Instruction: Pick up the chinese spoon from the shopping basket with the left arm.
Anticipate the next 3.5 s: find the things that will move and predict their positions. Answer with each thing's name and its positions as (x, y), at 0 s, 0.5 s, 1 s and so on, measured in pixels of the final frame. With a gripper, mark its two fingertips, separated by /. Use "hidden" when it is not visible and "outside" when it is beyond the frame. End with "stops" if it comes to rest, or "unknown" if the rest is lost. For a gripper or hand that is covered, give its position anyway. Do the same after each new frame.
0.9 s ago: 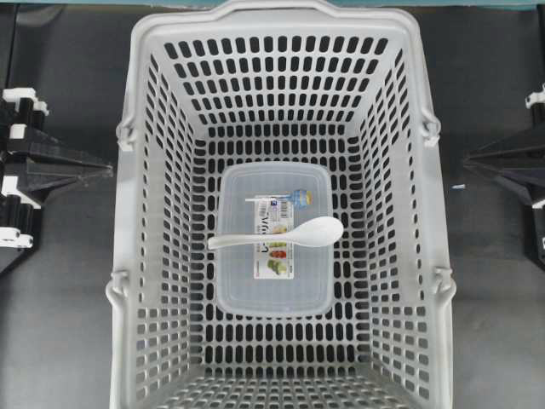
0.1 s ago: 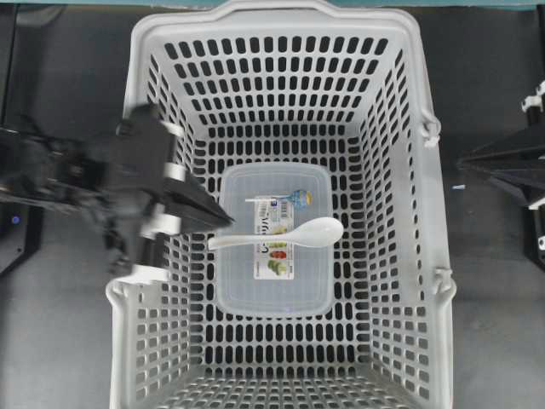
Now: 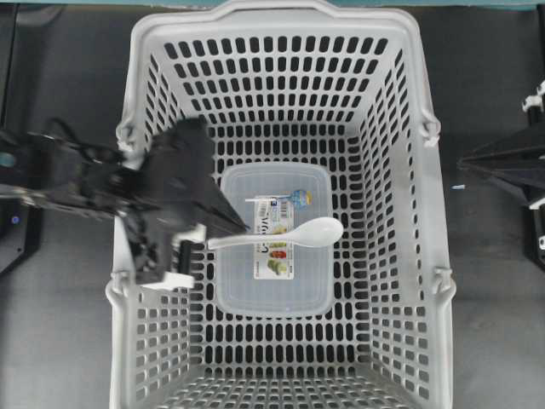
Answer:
white chinese spoon: (285, 236) (285, 236) (285, 236) (285, 236) (288, 238) (282, 221) (291, 216) (290, 216)
robot's left gripper: (242, 225)/(241, 231) (251, 225)/(248, 258) (267, 218)/(263, 277) (261, 227)/(260, 255) (266, 229)/(265, 242) (253, 209)/(253, 224) (260, 205)/(259, 221) (259, 207)/(258, 223)
robot's right gripper: (469, 169)/(469, 156) (470, 180)/(468, 124) (469, 189)/(467, 120) (473, 188)/(470, 119) (472, 190)/(470, 121) (481, 190)/(478, 121) stops

